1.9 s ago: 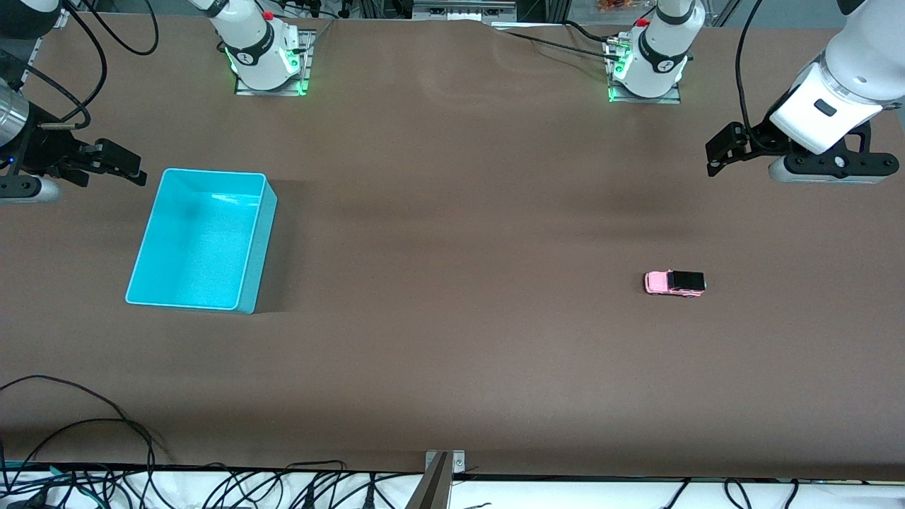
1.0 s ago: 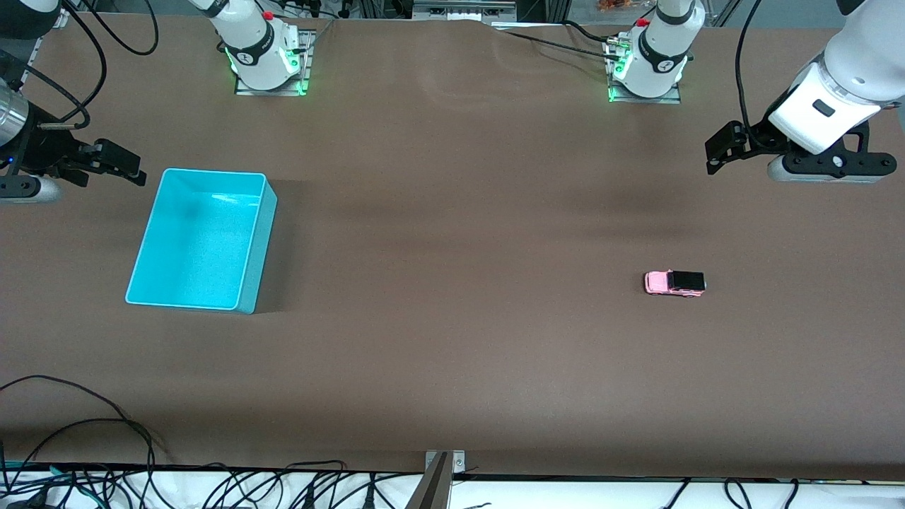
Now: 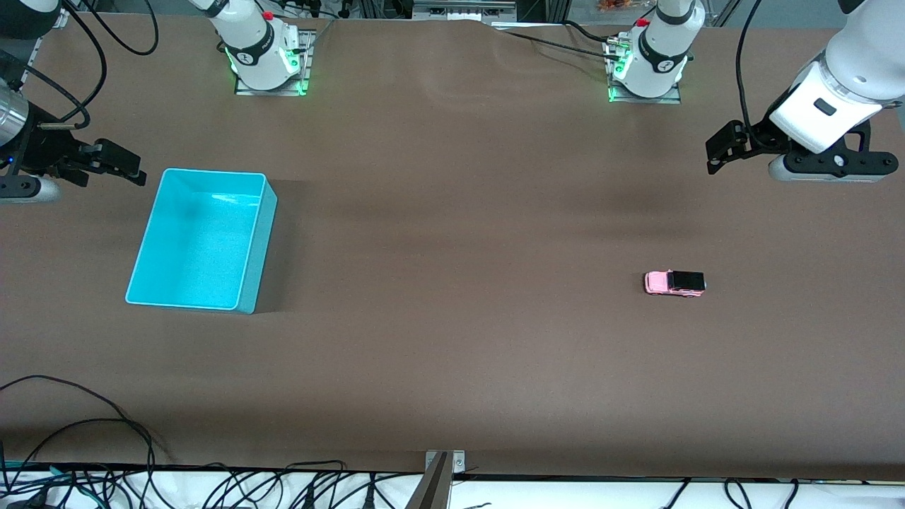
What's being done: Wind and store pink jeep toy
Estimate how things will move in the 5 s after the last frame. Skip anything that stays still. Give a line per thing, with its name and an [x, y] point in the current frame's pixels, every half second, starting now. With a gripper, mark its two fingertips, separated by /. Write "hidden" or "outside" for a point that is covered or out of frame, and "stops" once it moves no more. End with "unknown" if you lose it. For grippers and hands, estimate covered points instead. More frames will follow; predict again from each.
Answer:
robot's left gripper: [712, 168]/[768, 169] [712, 167]/[768, 169] [712, 167]/[768, 168] [712, 167]/[768, 168] [712, 167]/[768, 168] [712, 167]/[768, 168] [708, 167]/[763, 181] [721, 179]/[762, 212] [703, 215]/[728, 254] [693, 237]/[705, 276] [683, 257]/[686, 295]

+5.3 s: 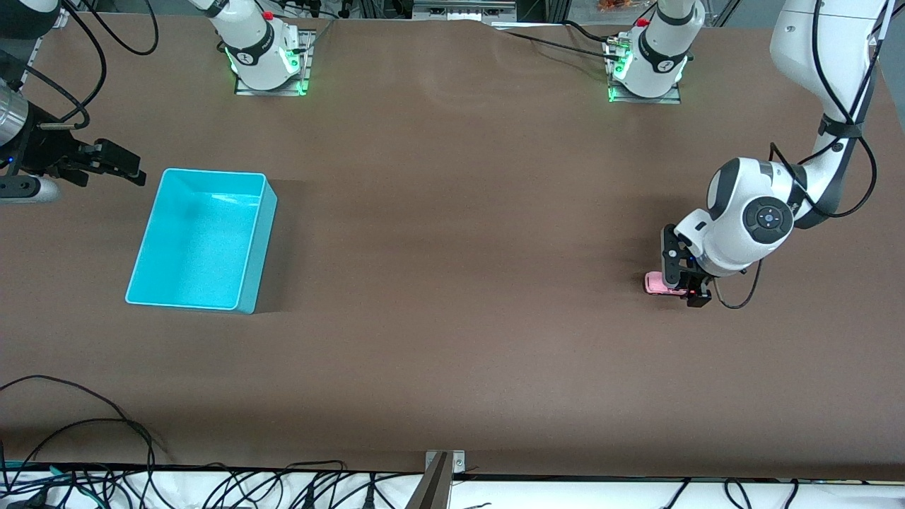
pink toy jeep with black roof: [674, 283] [674, 283] [674, 283] [674, 284] [682, 286] [714, 286] [739, 283] [753, 279] stops
robot's left gripper: [684, 260]/[686, 296] [684, 268]/[687, 304] [682, 272]/[683, 301] [681, 277]/[682, 296] [688, 277]/[689, 296] [719, 275]/[723, 294] [746, 272]/[750, 291] [761, 269]/[765, 288] stops

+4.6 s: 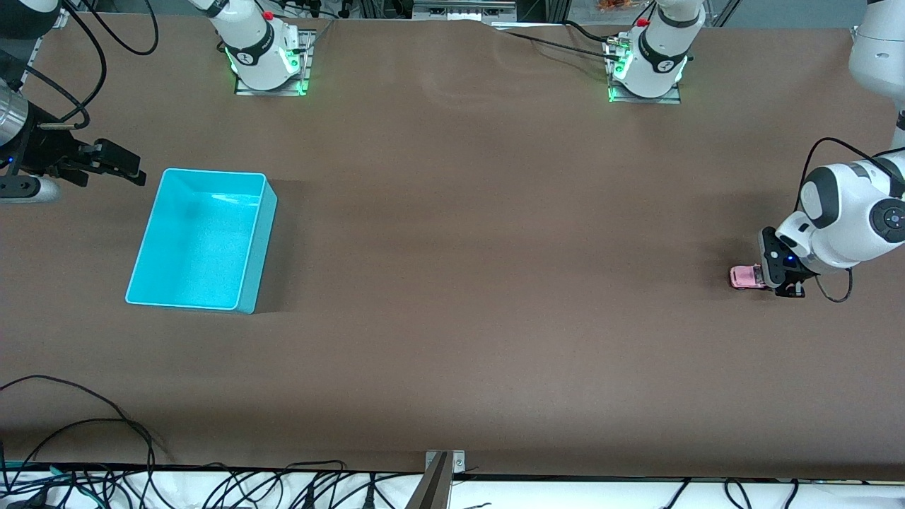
pink toy jeep with black roof: [759, 277] [759, 277] [748, 277] [710, 274] [621, 271] [531, 267] [430, 262] [331, 257] [291, 255] stops
robot's left gripper: [767, 268]/[770, 287] [766, 265]/[770, 287] [769, 257]/[774, 293] [773, 254]/[777, 291] [783, 250]/[788, 292] [777, 244]/[788, 288] [771, 229]/[793, 275] [757, 204]/[792, 247] [756, 190]/[797, 227] [747, 200]/[803, 217] [766, 187]/[825, 199]
robot's right gripper: [88, 181]/[141, 180] [88, 181]/[141, 180] [88, 181]/[141, 180] [88, 181]/[141, 180] [88, 181]/[141, 180] [88, 181]/[141, 180] [88, 181]/[141, 180] [88, 181]/[141, 180] [90, 181]/[143, 180] [135, 202]/[186, 184] [192, 235]/[222, 197]

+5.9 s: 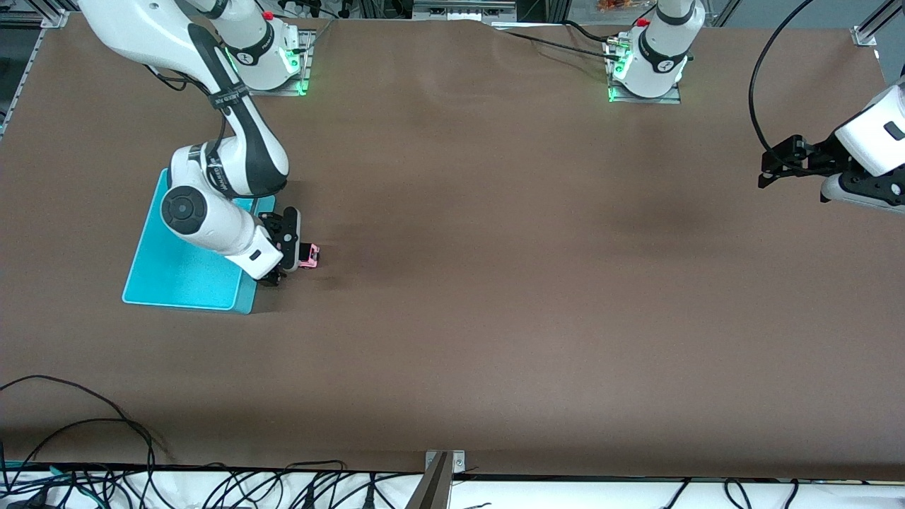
pink toy jeep with black roof: [291, 255] [292, 256] [293, 257] [284, 254] [252, 239] [196, 213] [188, 215] [213, 213] [220, 212] stops
robot's left gripper: [763, 182]/[820, 195] [779, 181]/[839, 194] stops
robot's right gripper: [280, 274]/[283, 236] [291, 269]/[294, 234] [294, 262]/[295, 243] [295, 270]/[298, 250] [247, 249]/[251, 225] [185, 221]/[187, 196] [189, 226]/[190, 204] [215, 220]/[216, 201] [220, 218]/[221, 199] [226, 219]/[227, 198] [221, 230]/[224, 194]

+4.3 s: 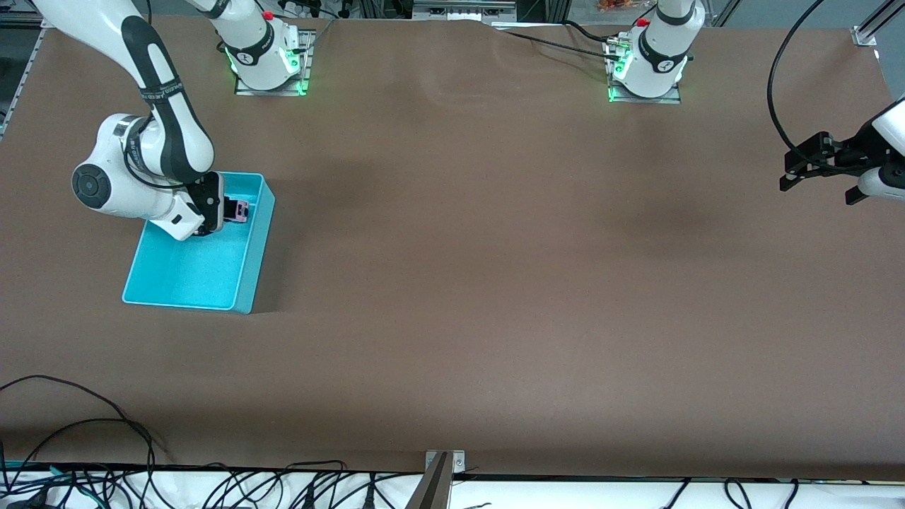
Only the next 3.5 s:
robot's right gripper: [223, 218]/[224, 199] [224, 226]/[226, 192] [210, 242]/[213, 204] [162, 253]/[183, 212] [94, 241]/[141, 212] [56, 226]/[113, 218] [36, 172]/[95, 167] [54, 171]/[112, 168]

